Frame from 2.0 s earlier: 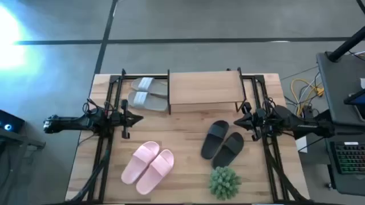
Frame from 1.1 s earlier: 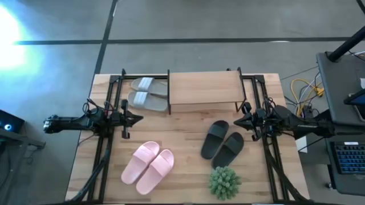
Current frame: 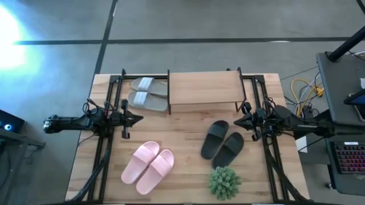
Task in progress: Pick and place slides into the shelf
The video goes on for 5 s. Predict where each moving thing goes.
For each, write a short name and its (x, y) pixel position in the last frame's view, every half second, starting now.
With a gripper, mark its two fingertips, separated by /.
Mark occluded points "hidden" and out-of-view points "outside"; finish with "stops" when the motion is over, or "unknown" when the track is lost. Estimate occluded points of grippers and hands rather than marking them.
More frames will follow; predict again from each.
robot's left gripper: (145, 118)/(145, 118) (144, 118)/(144, 118) (145, 118)/(145, 118) (140, 108)/(140, 108) (125, 99)/(125, 99) (139, 92)/(139, 92) (149, 92)/(149, 93) (143, 96)/(149, 99) (141, 103)/(147, 108) (140, 98)/(145, 102) (140, 97)/(145, 102)
robot's right gripper: (234, 123)/(234, 123) (236, 110)/(236, 110) (237, 98)/(237, 98) (215, 101)/(215, 101) (214, 87)/(214, 87) (214, 89)/(214, 89) (215, 93)/(215, 93) (218, 93)/(220, 92) (222, 92)/(226, 91) stops

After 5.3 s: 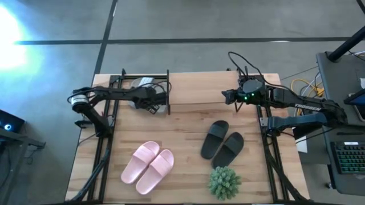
gray slide with striped strap: (148, 102) (146, 103) (144, 104) (143, 113) (162, 137) (176, 140) (190, 130) (198, 121) (197, 118) stops
robot's left gripper: (141, 97)/(146, 101) (135, 101)/(140, 105) (136, 100)/(136, 100) (140, 107)/(140, 108) (162, 128)/(162, 128) (177, 128)/(177, 128) (190, 117)/(190, 117) (198, 110)/(198, 110) (194, 101)/(195, 103) (197, 107)/(198, 113) (172, 114)/(177, 118)
robot's right gripper: (222, 92)/(226, 91) (222, 91)/(226, 90) (222, 91)/(227, 90) (222, 91)/(227, 90) (222, 95)/(226, 94) (226, 93)/(230, 92) (233, 90)/(236, 89) (242, 91)/(245, 89) (243, 93)/(246, 92) stops

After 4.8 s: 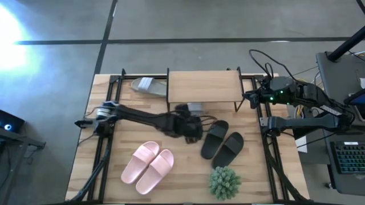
gray slide with striped strap: (151, 87) (151, 87) (151, 87) (151, 87) (151, 87) (148, 88) (145, 93) (150, 118) (189, 140) (213, 131) (217, 121)
robot's left gripper: (193, 115)/(195, 122) (150, 96)/(154, 98) (134, 93)/(140, 95) (143, 85)/(149, 86) (145, 87)/(151, 89) (143, 83)/(147, 84) (138, 88)/(138, 88) (151, 112)/(151, 112) (189, 127)/(189, 127) (215, 116)/(215, 116) (214, 108)/(214, 108)

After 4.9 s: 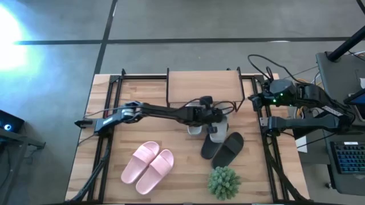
gray slide with striped strap: (195, 116) (195, 116) (195, 116) (195, 116) (195, 116) (195, 116) (195, 114) (195, 106) (195, 98) stops
gray slide with striped strap: (218, 122) (214, 116) stops
robot's left gripper: (217, 110)/(217, 110) (213, 103)/(213, 106) (212, 107)/(213, 111) (206, 111)/(208, 115) (200, 123)/(201, 127) (200, 141)/(201, 145) (196, 142)/(196, 142) (196, 123)/(196, 124) (196, 113)/(196, 114) (199, 127)/(199, 127) (159, 101)/(159, 101)
robot's right gripper: (248, 98)/(250, 97) (250, 97)/(252, 96) (252, 99)/(254, 98) (251, 106)/(252, 105) (240, 126)/(241, 125) (227, 136)/(227, 134) (225, 135)/(225, 135) (223, 133)/(223, 133) stops

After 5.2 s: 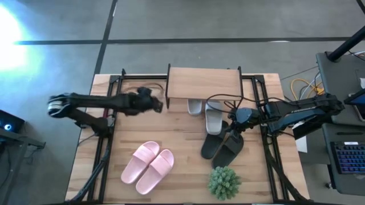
gray slide with striped strap: (214, 115) (214, 115) (214, 115) (214, 115) (214, 115) (214, 115) (214, 115) (214, 112) (213, 108) (213, 106) (213, 104)
robot's left gripper: (153, 98)/(153, 98) (156, 96)/(156, 96) (167, 94)/(167, 94) (171, 101)/(171, 101) (167, 105)/(167, 105) (162, 100)/(162, 100) stops
robot's right gripper: (225, 131)/(225, 131) (224, 130)/(224, 130) (224, 130)/(224, 130) (225, 130)/(225, 130) (227, 129)/(227, 129) (220, 138)/(220, 138) (214, 134)/(214, 134) (215, 115)/(215, 115) (216, 131)/(216, 131) (211, 124)/(211, 124) (210, 122)/(210, 122)

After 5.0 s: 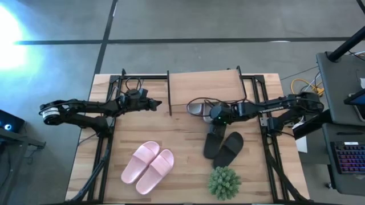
robot's right gripper: (210, 122)/(210, 122) (209, 120)/(209, 120) (210, 113)/(210, 113) (208, 124)/(208, 124) (244, 94)/(244, 94) (259, 95)/(259, 95) (252, 95)/(252, 95) (241, 97)/(241, 97) (251, 94)/(251, 94) (250, 91)/(250, 91) (249, 92)/(249, 92)

